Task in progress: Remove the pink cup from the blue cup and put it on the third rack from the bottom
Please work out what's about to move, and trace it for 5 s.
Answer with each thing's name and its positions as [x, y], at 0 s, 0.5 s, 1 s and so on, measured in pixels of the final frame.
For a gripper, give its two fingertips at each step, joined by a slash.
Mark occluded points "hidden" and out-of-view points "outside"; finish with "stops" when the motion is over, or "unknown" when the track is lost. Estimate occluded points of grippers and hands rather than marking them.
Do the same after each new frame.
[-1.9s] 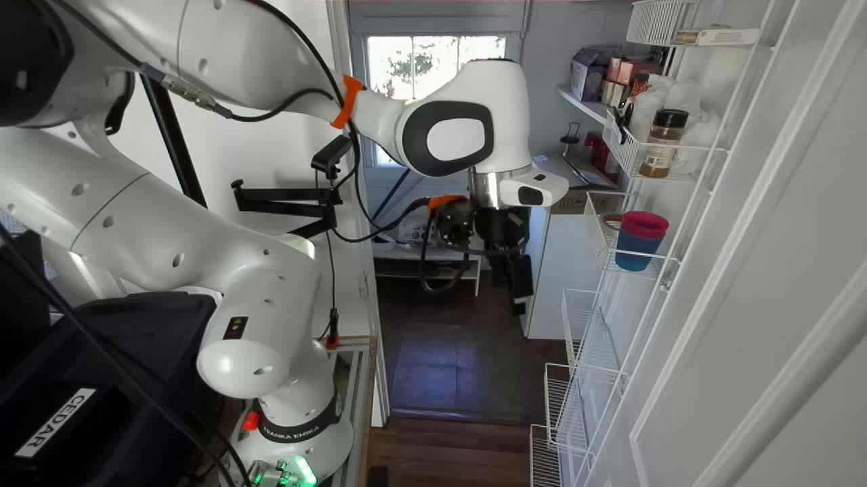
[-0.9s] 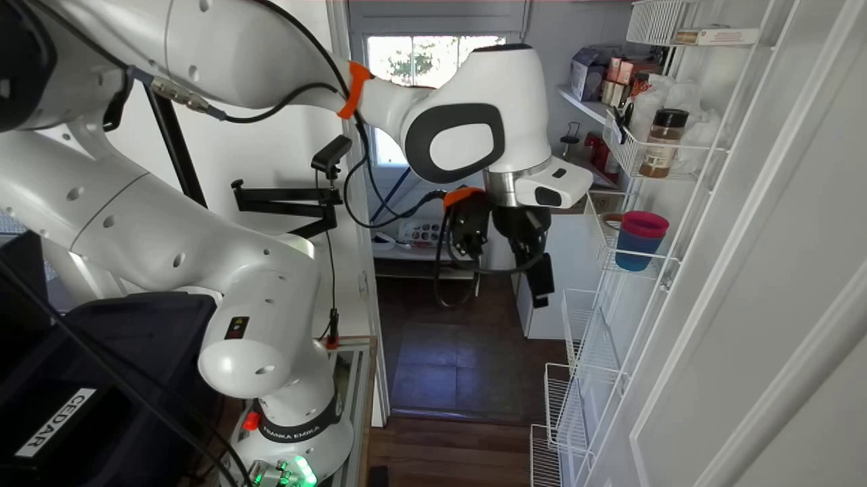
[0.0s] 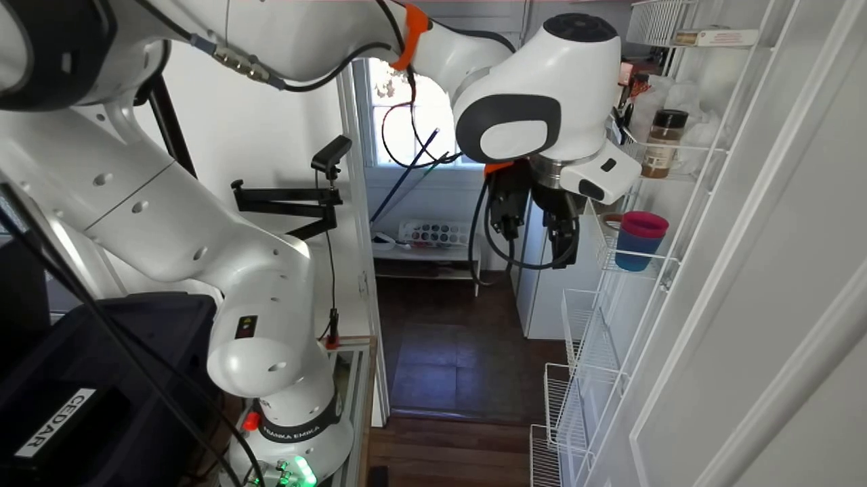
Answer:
gripper: [560, 266]/[551, 227] [560, 267]/[557, 225] [569, 259]/[580, 214] [600, 255]/[616, 210] [618, 260]/[632, 215] [632, 265]/[644, 220] [633, 261]/[642, 216] [629, 268]/[638, 228] [640, 263]/[645, 236] [647, 260]/[648, 236] [650, 255]/[650, 234]

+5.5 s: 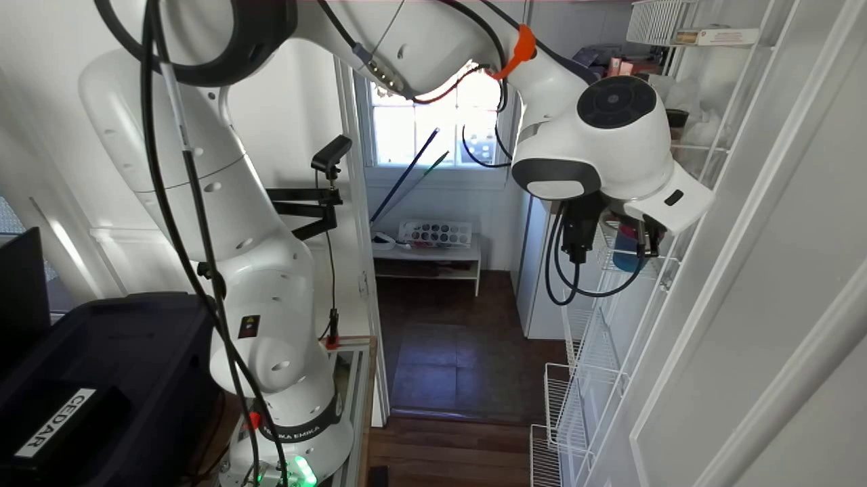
pink cup: [637, 235] [637, 234] [638, 229] [648, 224] [652, 226] [641, 223] [646, 218] [648, 214] [641, 216] [634, 217] [611, 258]
gripper: [652, 250]/[650, 234] [651, 247]/[650, 236] [650, 243]/[650, 241] [656, 237]/[656, 235] [658, 238]/[658, 237] [649, 235]/[648, 233] [654, 228]/[654, 227] [652, 222]/[652, 220] [644, 223]/[645, 221] [645, 225]/[646, 223] [620, 271]/[621, 270]

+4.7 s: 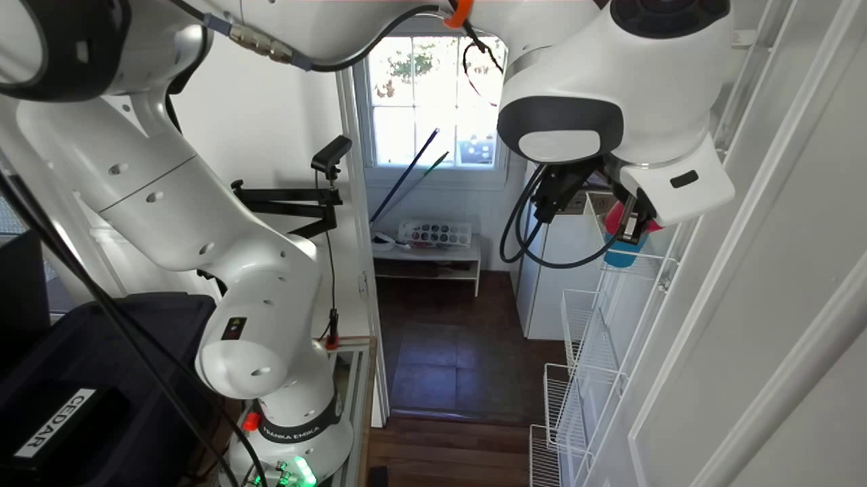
pink cup: [631, 218] [601, 279] [567, 319] [558, 326] [554, 327] hidden hidden hidden hidden [599, 342] [598, 342]
gripper: [640, 232]/[641, 230] [609, 294]/[609, 292] [571, 334]/[572, 333] [559, 342]/[560, 340] [559, 341]/[560, 340] [566, 332]/[567, 331] [577, 334]/[578, 332] [592, 344]/[592, 343] [601, 354]/[601, 353] stops

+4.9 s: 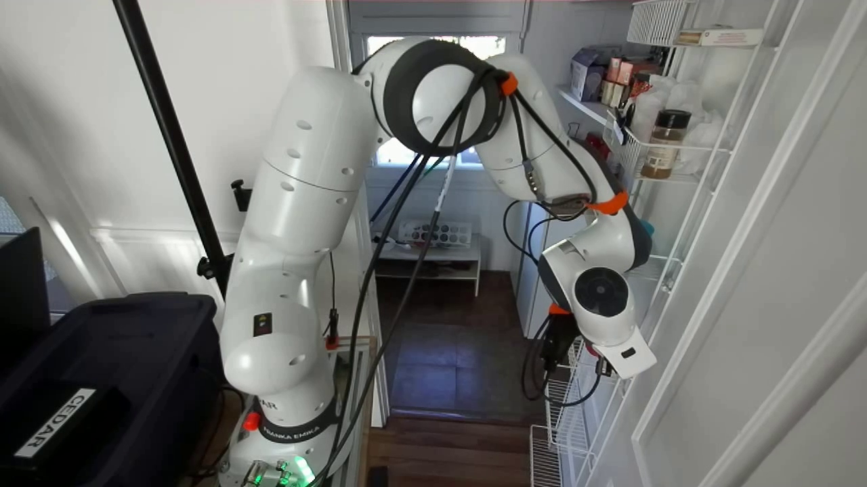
pink cup: [599, 342] [597, 341] [597, 341] [596, 344] [590, 344] [584, 345] [583, 344] [583, 343] [583, 349] [585, 355] [587, 361]
gripper: [608, 355]/[609, 354] [606, 351]/[606, 350] [607, 353]/[607, 351] [609, 355]/[609, 353] [610, 357]/[610, 355] [592, 362]/[592, 361] [590, 358]/[590, 357] [592, 356]/[592, 355] [588, 354]/[589, 353] [584, 362]/[588, 346] [593, 373]/[603, 338]

